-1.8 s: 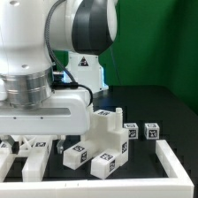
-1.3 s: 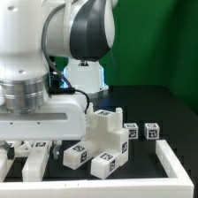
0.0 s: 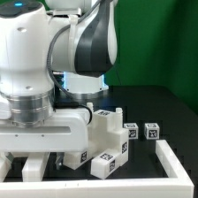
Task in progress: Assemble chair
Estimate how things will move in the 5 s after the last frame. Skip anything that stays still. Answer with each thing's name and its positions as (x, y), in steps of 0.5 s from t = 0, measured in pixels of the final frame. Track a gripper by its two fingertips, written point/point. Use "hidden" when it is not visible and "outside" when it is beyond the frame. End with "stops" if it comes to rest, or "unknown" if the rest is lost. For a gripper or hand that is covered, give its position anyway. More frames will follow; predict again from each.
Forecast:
white chair back: (21, 152) (22, 152) (21, 151) (20, 139) (17, 119) (23, 112) (34, 95) (42, 95) (66, 94) (90, 97) (102, 98)
gripper: (17, 168)/(51, 168) (22, 169)/(52, 169) (30, 169)/(45, 169) (23, 159)/(38, 159) (18, 122)/(34, 122) (19, 132)/(34, 132) (28, 110)/(41, 112) (39, 108)/(52, 110) (66, 98)/(80, 99) (85, 106)/(99, 107) (97, 107)/(110, 109)

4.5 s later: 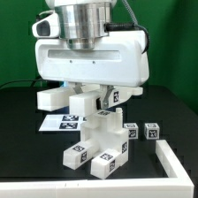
white chair back: (90, 97) (102, 98) (103, 99) (107, 99) (107, 99) (107, 99) (107, 99) (106, 100) (109, 96) (111, 94) (111, 95)
gripper: (85, 106)/(99, 107) (97, 107)/(110, 109) (99, 109)/(112, 111) (103, 108)/(117, 110) (103, 108)/(116, 110) (101, 108)/(114, 111) (101, 109)/(114, 111) (101, 114)/(113, 116) (102, 109)/(115, 111) (106, 108)/(119, 110) (106, 110)/(118, 112)

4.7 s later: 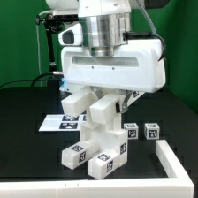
white chair back: (111, 94) (110, 96) (110, 97) (109, 98) (110, 99) (111, 99) (109, 100) (111, 100) (112, 98) (111, 96) (113, 93)
white chair seat with legs: (97, 144) (97, 144) (97, 144) (97, 144) (98, 144) (98, 144) (99, 144) (101, 144) (102, 144) stops
gripper: (106, 109)/(119, 111) (106, 111)/(118, 113) (105, 111)/(118, 114) (103, 113)/(116, 115) (104, 113)/(116, 115) (105, 113)/(118, 116) (104, 115)/(117, 117) (101, 115)/(113, 117) (98, 114)/(109, 116) (99, 112)/(110, 114) (102, 105)/(113, 106)

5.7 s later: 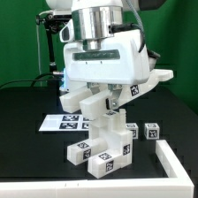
white chair back: (114, 92) (118, 100) (119, 103) (123, 108) (131, 118) (131, 118) (131, 118) (131, 118) (131, 118) (131, 118) (129, 117)
white chair seat with legs: (102, 144) (103, 144) (104, 144) (106, 141) (111, 136) stops
gripper: (100, 106)/(110, 108) (104, 115)/(114, 117) (106, 117)/(116, 120) (104, 117)/(117, 121) (98, 118)/(121, 124) (95, 100)/(120, 103) (96, 100)/(120, 103) (110, 99)/(135, 101) (108, 101)/(133, 103) (102, 97)/(125, 99) (98, 101)/(121, 104)

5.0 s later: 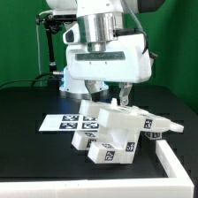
white chair back: (129, 117) (124, 117) (122, 117) (122, 118) (122, 118) (122, 118) (122, 118) (122, 118) (122, 118) (124, 118) (132, 123)
white chair seat with legs: (110, 137) (107, 141) (106, 142) (106, 143) (106, 143) (106, 143) (106, 143) (106, 143) (106, 143) (107, 143) (112, 149)
gripper: (98, 101)/(121, 104) (94, 109)/(117, 113) (88, 107)/(112, 110) (93, 89)/(122, 89) (90, 90)/(121, 89) (81, 97)/(112, 92) (80, 102)/(103, 97) (77, 103)/(102, 97) (76, 110)/(99, 105) (88, 122)/(111, 117) (92, 123)/(118, 118)

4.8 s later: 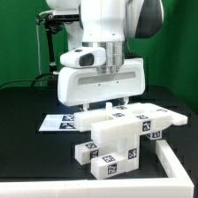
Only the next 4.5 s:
white chair back: (129, 121) (136, 126) (144, 130) (146, 131) stops
white chair seat with legs: (110, 146) (115, 153) (122, 158) (123, 158) stops
gripper: (92, 122)/(116, 117) (94, 127)/(120, 122) (100, 131)/(128, 127) (102, 131)/(131, 127) (105, 120)/(134, 117) (113, 115)/(142, 112) (135, 114)/(164, 112) (140, 113)/(169, 111) (150, 112)/(178, 111) (150, 114)/(177, 114)

